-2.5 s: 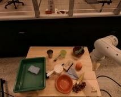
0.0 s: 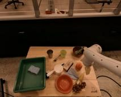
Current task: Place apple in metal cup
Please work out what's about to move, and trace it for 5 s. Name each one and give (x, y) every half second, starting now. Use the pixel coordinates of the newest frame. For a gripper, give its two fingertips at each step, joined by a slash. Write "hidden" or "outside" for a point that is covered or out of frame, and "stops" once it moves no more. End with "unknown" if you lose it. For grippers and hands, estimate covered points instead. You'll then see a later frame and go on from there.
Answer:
red apple: (79, 66) (79, 66) (79, 66) (79, 66) (79, 66) (79, 66) (78, 66) (78, 66) (78, 65) (76, 63) (75, 62)
robot's right gripper: (87, 74)/(81, 62) (85, 74)/(79, 63) (85, 75)/(78, 64) (85, 74)/(77, 64) (84, 74)/(76, 64) (83, 73)/(75, 64) (82, 72)/(75, 66) (79, 69)/(78, 68) (80, 67)/(79, 66) (79, 65)/(79, 65) (77, 63)/(77, 63)

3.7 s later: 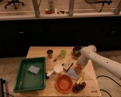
red apple: (78, 66) (77, 64) (76, 63) (75, 61) (73, 59) (72, 57) (71, 56) (69, 54) (68, 53) (67, 52) (65, 51)
robot's right gripper: (79, 68)/(79, 67) (79, 66)/(79, 66) (79, 64)/(78, 64) (78, 63)/(77, 62) (76, 61)/(75, 60) (73, 59)/(72, 58) (70, 57)/(70, 57) (68, 56)/(68, 55) (66, 55)/(65, 54) (64, 54)/(63, 54) (62, 53)/(61, 52)

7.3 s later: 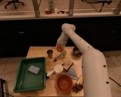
red apple: (60, 48) (57, 48) (53, 48) (51, 49) (50, 49) (50, 49) (50, 48) (49, 51) stops
robot's right gripper: (58, 51)/(57, 51) (55, 51)/(54, 50) (51, 51)/(51, 51) (49, 52)/(48, 52) (49, 52)/(48, 52) (51, 52)/(46, 51) (55, 52)/(43, 50) (55, 52)/(43, 49) stops

